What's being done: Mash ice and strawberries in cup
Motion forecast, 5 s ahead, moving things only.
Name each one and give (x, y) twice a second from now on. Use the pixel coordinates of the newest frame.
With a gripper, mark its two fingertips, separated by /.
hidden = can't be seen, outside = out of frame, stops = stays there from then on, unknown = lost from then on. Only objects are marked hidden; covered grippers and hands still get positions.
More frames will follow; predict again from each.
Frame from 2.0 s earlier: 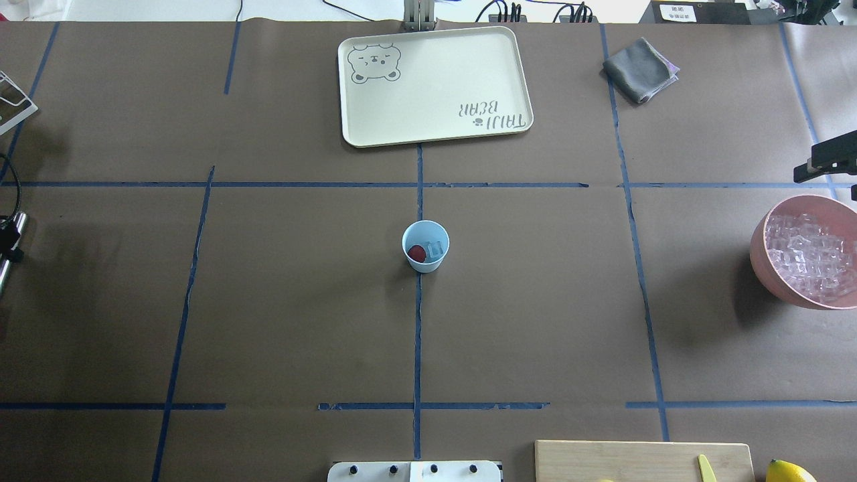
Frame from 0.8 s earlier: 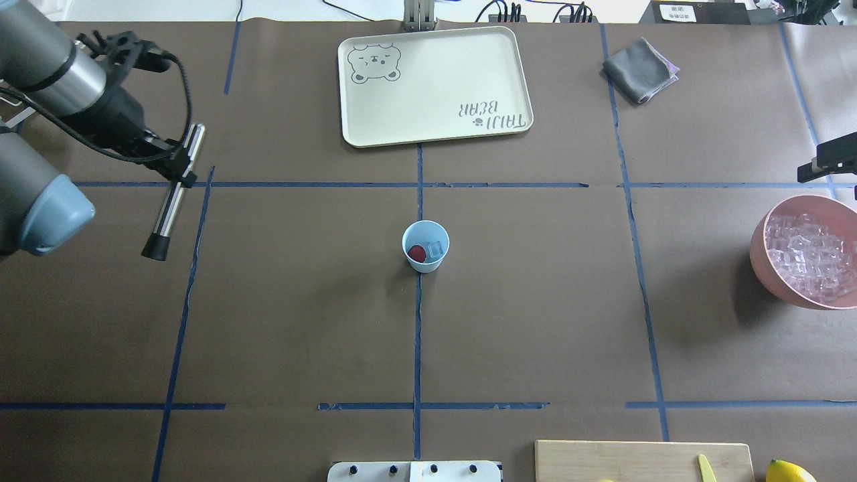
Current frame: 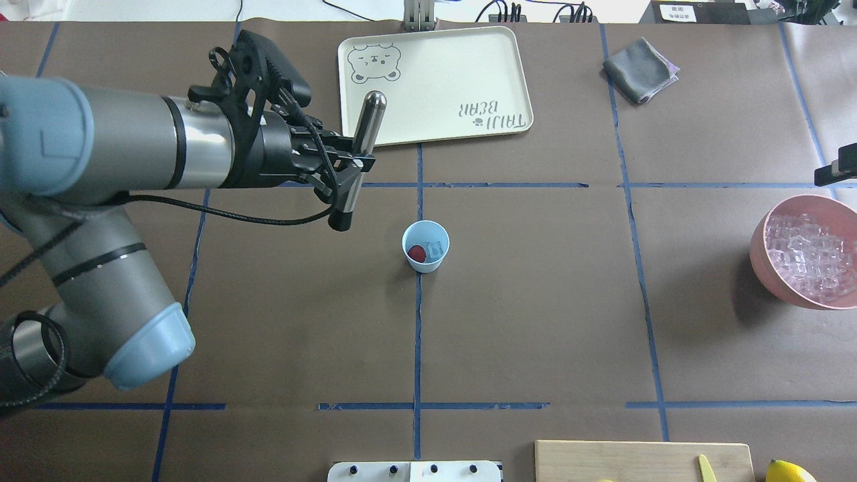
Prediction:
steel muddler with black tip: (358, 161) (417, 196) (427, 216) (431, 224) (434, 237) (437, 239) (433, 214) (369, 161) (251, 148) (116, 175) hidden
robot's left gripper: (367, 150)/(379, 165) (418, 182)/(433, 196) (426, 191)/(440, 204) (430, 199)/(444, 212) (432, 214)/(445, 226) (433, 219)/(446, 232) (439, 194)/(453, 208) (386, 127)/(400, 140) (230, 124)/(243, 133) (92, 165)/(107, 172) (7, 228)/(24, 232)
robot's right gripper: (816, 180)/outside (830, 179)/outside (831, 178)/outside (831, 178)/outside (831, 178)/outside (833, 180)/outside (835, 182)/outside (847, 196)/outside outside outside outside

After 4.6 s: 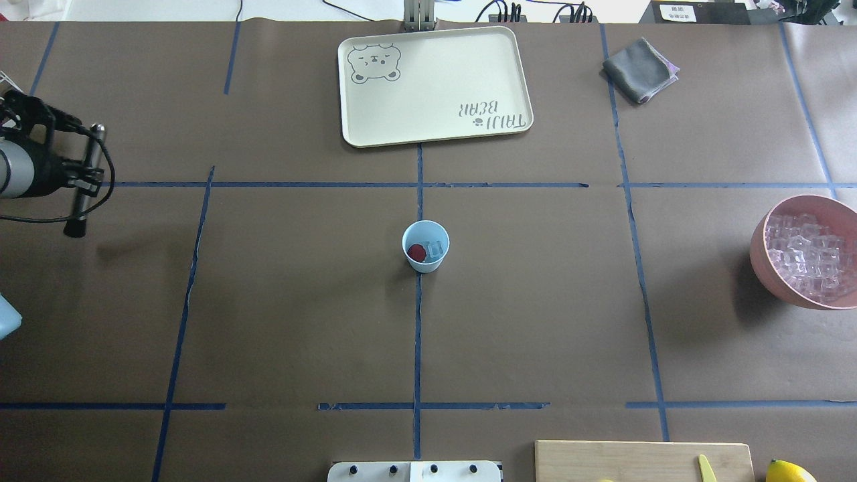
steel muddler with black tip: (86, 181) hidden hidden hidden (3, 255) stops
robot's left gripper: (69, 179)/(85, 185) outside/(14, 241) outside outside outside/(3, 278) outside/(24, 270) outside outside outside outside outside

